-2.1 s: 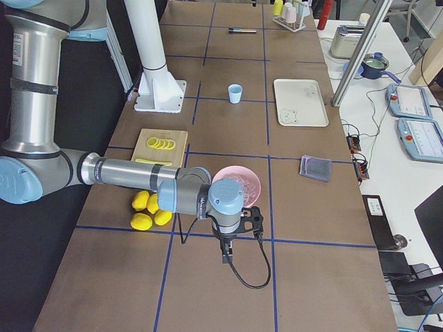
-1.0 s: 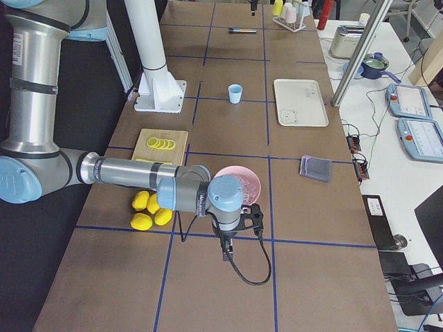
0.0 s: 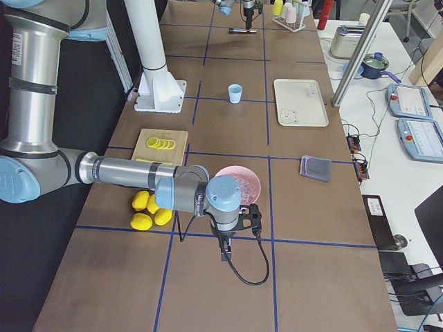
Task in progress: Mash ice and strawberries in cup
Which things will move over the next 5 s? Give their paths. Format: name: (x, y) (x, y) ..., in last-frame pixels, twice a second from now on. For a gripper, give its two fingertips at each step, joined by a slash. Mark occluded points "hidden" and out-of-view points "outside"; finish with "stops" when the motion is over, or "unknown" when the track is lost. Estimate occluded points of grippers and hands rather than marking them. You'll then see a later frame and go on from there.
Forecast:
steel muddler with black tip: (242, 30) (243, 30) (252, 29) (260, 37) (261, 45) (250, 51) (244, 58) (239, 66) (234, 74) (236, 72) (239, 68)
robot's left gripper: (250, 29)/(248, 34) (249, 32)/(249, 34) (257, 32)/(256, 34) (275, 35)/(272, 37) (270, 47)/(265, 48) (254, 51)/(248, 52) (248, 47)/(242, 49) (242, 61)/(237, 62) (236, 68)/(231, 70) (234, 71)/(229, 73) (233, 72)/(228, 73)

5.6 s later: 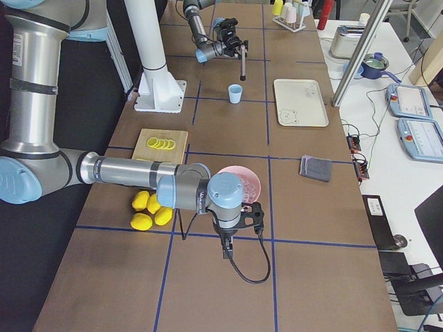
steel muddler with black tip: (243, 63) (249, 58) (255, 53) (260, 44) (262, 26) (257, 14) (249, 13) (245, 21) (241, 30) stops
robot's left gripper: (246, 57)/(241, 59) (255, 53)/(250, 56) (261, 55)/(256, 58) (268, 52)/(264, 55) (274, 31)/(271, 33) (269, 14)/(267, 17) (256, 14)/(255, 17) (253, 21)/(253, 24) (247, 31)/(247, 33) (246, 31)/(244, 36) (248, 18)/(246, 24)

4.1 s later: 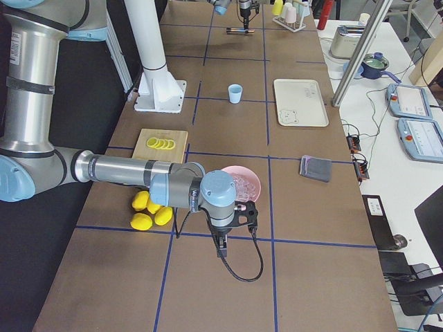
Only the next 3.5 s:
robot's left gripper: (247, 32)/(247, 34) (245, 30)/(244, 36) (249, 15)/(246, 21) outside stops

